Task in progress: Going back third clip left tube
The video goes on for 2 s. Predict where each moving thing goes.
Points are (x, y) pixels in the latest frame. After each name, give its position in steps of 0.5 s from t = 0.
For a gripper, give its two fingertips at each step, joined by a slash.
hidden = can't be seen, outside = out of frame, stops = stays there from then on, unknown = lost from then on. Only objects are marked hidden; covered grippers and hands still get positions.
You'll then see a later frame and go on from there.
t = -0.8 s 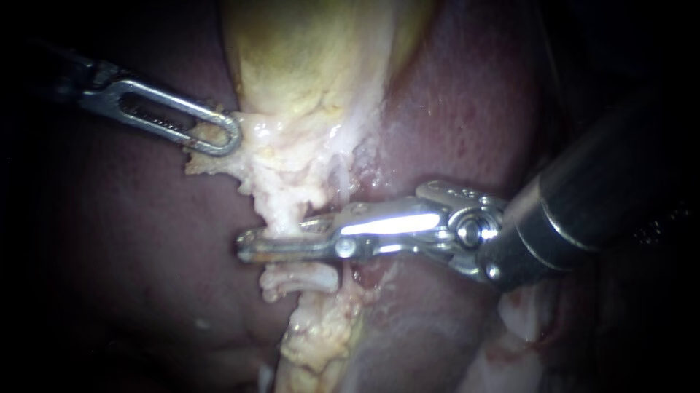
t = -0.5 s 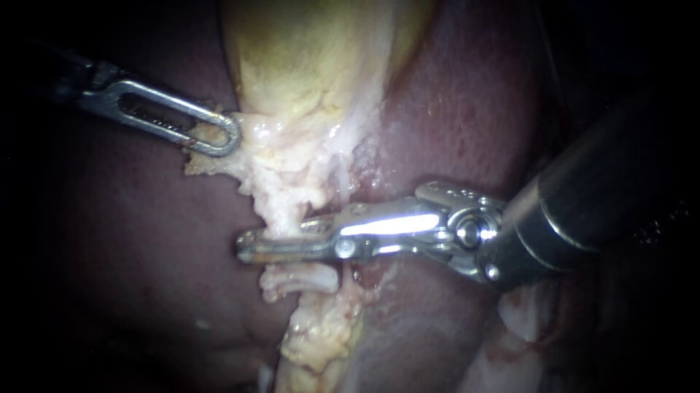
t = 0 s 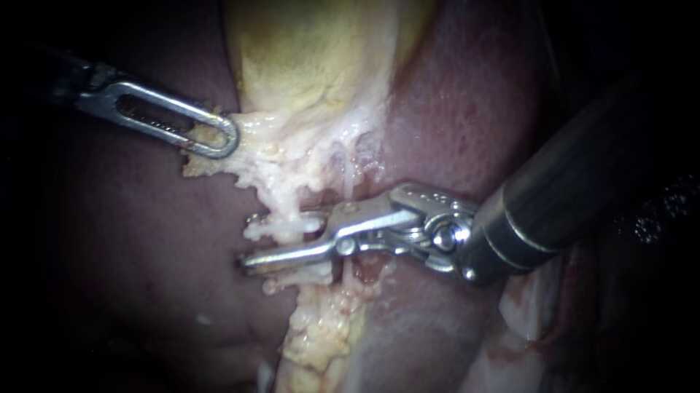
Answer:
right gripper: (248, 221)/(241, 264) (284, 204)/(270, 253) (320, 197)/(307, 253) (360, 200)/(358, 266) (388, 198)/(392, 267)

